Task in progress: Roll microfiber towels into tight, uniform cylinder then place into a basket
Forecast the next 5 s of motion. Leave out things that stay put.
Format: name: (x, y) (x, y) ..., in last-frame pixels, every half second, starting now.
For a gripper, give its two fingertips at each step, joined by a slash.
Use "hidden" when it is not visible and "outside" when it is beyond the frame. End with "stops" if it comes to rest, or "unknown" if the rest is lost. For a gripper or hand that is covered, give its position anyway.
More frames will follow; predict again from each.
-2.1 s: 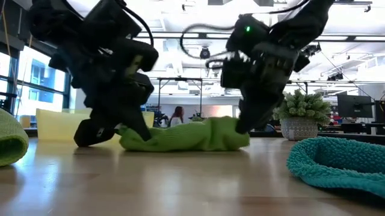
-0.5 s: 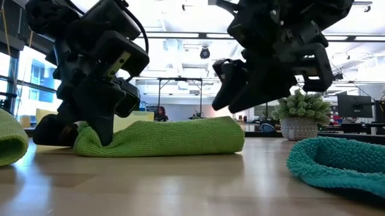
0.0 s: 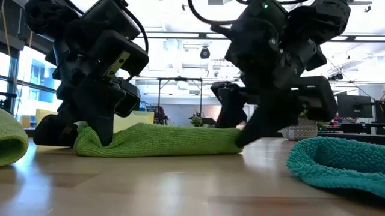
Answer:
left gripper: (106, 145)/(99, 139) (109, 145)/(101, 140) (98, 138)/(100, 134) (108, 114)/(107, 108) (111, 104)/(112, 96) (90, 138)/(110, 128) (92, 121)/(111, 114) (92, 122)/(108, 115) (92, 133)/(104, 127) (92, 145)/(99, 138) (101, 145)/(99, 139)
right gripper: (238, 146)/(217, 130) (229, 153)/(221, 139) (224, 151)/(227, 142) (224, 151)/(228, 142) (224, 151)/(228, 141) (220, 150)/(225, 141) (219, 150)/(225, 141) (220, 149)/(226, 140) (222, 146)/(227, 139) (224, 144)/(229, 137) (220, 142)/(228, 137)

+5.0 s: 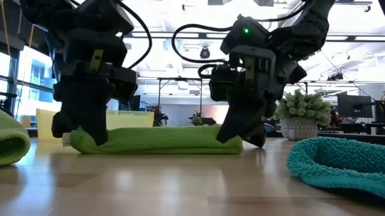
left gripper: (101, 145)/(99, 139) (101, 145)/(97, 139) (98, 146)/(95, 140) (98, 146)/(95, 140) (98, 146)/(95, 140) (98, 146)/(95, 140) (99, 146)/(96, 140) (100, 146)/(97, 140) (101, 146)/(99, 140) (103, 143)/(101, 138) (79, 124)/(98, 124)
right gripper: (220, 142)/(228, 137) (244, 136)/(237, 128) (250, 104)/(232, 100) (232, 137)/(218, 127) (236, 131)/(225, 125) (233, 128)/(223, 124) (220, 133)/(209, 126) (214, 139)/(210, 130) (209, 146)/(210, 135) (205, 149)/(210, 138) (204, 149)/(211, 138)

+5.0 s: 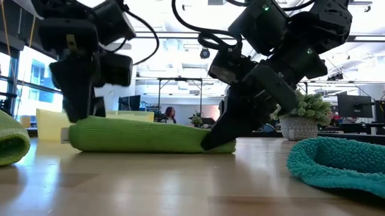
green microfiber towel: (152, 137) (154, 137) (155, 138) (165, 139) (160, 139) (151, 139) (145, 140) (149, 140) (149, 140) (150, 141) (159, 141)
left gripper: (79, 124)/(98, 124) (100, 81)/(101, 76) (85, 126)/(105, 127) (109, 149)/(121, 139) (103, 149)/(108, 141) (88, 138)/(92, 135) (78, 133)/(80, 131) (82, 143)/(81, 137) (82, 143)/(81, 137) (90, 143)/(87, 137) (100, 136)/(101, 132)
right gripper: (204, 149)/(211, 138) (207, 146)/(217, 139) (208, 146)/(217, 139) (208, 146)/(217, 139) (208, 146)/(217, 139) (211, 140)/(222, 136) (218, 134)/(228, 132) (233, 124)/(233, 117) (236, 120)/(223, 111) (228, 150)/(219, 133) (226, 155)/(223, 139)

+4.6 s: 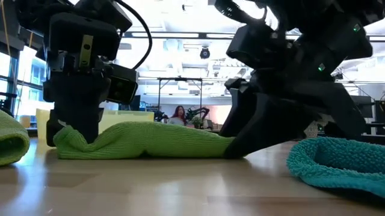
green microfiber towel: (150, 141) (161, 141) (140, 142) (151, 139) (160, 141) (164, 142) (162, 138) (154, 140) (150, 142) (148, 142) (147, 143)
left gripper: (91, 143)/(88, 137) (102, 134)/(104, 131) (86, 110)/(89, 102) (62, 107)/(89, 109) (57, 151)/(96, 130) (87, 156)/(99, 141) (99, 148)/(97, 141) (92, 148)/(91, 141) (90, 148)/(90, 141) stops
right gripper: (226, 157)/(219, 139) (225, 154)/(224, 139) (237, 157)/(236, 142) (242, 149)/(240, 139) (244, 145)/(242, 138) (247, 139)/(233, 129) (251, 119)/(238, 109) (264, 126)/(252, 118) (256, 131)/(243, 122) (242, 134)/(227, 123) (228, 136)/(213, 122)

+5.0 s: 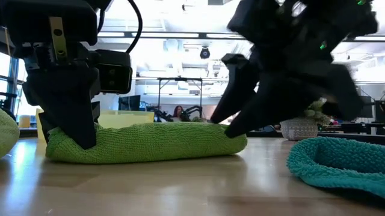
green microfiber towel: (147, 143) (146, 143) (144, 143) (144, 139) (151, 134) (157, 139) (159, 141) (159, 140) (156, 140) (153, 141) (152, 142)
left gripper: (89, 149)/(90, 142) (89, 149)/(90, 142) (80, 143)/(91, 136) (78, 117)/(93, 110) (97, 92)/(97, 84) (93, 127)/(101, 120) (88, 147)/(102, 141) stops
right gripper: (228, 136)/(213, 122) (231, 151)/(218, 133) (229, 155)/(223, 138) (231, 151)/(231, 139) (238, 147)/(237, 138) (236, 146)/(237, 138) (249, 138)/(228, 126) (260, 119)/(239, 111) (249, 114)/(236, 106) (234, 131)/(222, 121) (229, 144)/(218, 132)

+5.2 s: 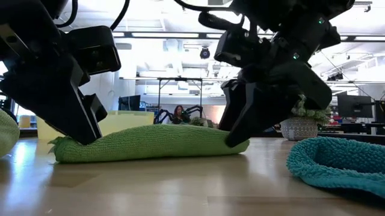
green microfiber towel: (152, 143) (147, 139) (144, 136) (149, 139) (150, 141) (150, 140) (149, 142) (146, 140) (145, 139) (148, 140) (151, 139)
left gripper: (87, 145)/(99, 140) (102, 112)/(97, 113) (116, 93)/(100, 96) (123, 127)/(128, 122) (124, 149)/(131, 140) (124, 149)/(131, 140) (124, 149)/(131, 140) (140, 112)/(145, 107) (157, 133)/(161, 127) (156, 149)/(156, 140) (159, 147)/(156, 139)
right gripper: (229, 146)/(219, 134) (223, 147)/(220, 136) (219, 148)/(222, 138) (218, 145)/(225, 137) (225, 131)/(223, 123) (193, 103)/(195, 97) (191, 142)/(182, 129) (189, 153)/(183, 136) (187, 155)/(182, 137) (191, 148)/(185, 135) (209, 127)/(197, 123)

